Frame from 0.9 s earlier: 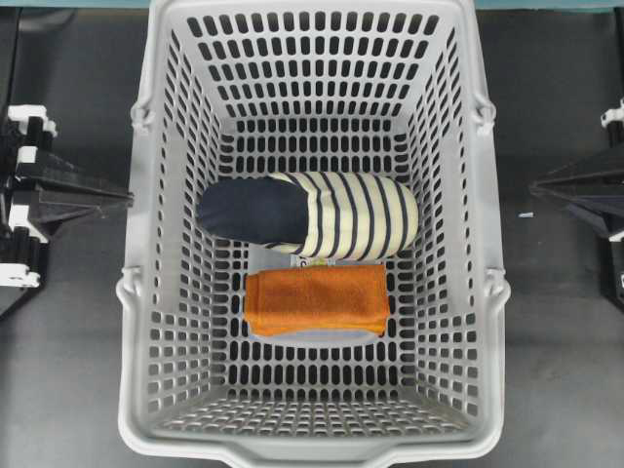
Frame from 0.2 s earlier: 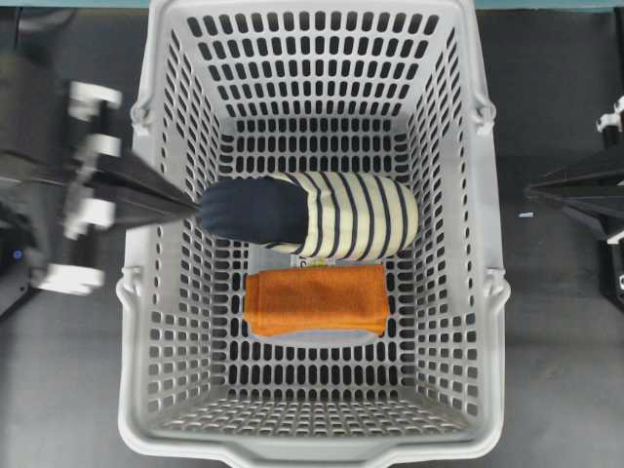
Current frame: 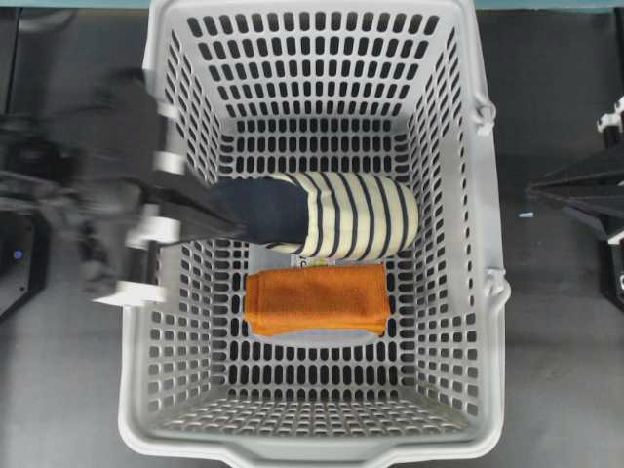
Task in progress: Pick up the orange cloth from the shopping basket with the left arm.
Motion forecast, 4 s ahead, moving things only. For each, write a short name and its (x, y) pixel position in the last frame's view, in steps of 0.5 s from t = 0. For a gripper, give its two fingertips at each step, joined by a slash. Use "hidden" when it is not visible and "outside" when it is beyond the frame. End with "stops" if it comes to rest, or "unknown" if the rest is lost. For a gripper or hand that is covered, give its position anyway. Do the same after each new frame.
orange cloth: (316, 300) (316, 300) (316, 300) (315, 298) (313, 297) (315, 286) (322, 265) stops
left gripper: (243, 225)/(241, 232) (294, 235)/(284, 279) (315, 252)/(309, 313) (304, 266)/(302, 317) (296, 274)/(294, 302) (295, 261)/(294, 274) (295, 233)/(294, 246) stops
right gripper: (527, 186)/(527, 192) (540, 183)/(540, 189) (547, 183)/(547, 189) (547, 185)/(547, 190) (547, 185)/(547, 191) (548, 184)/(548, 190) stops

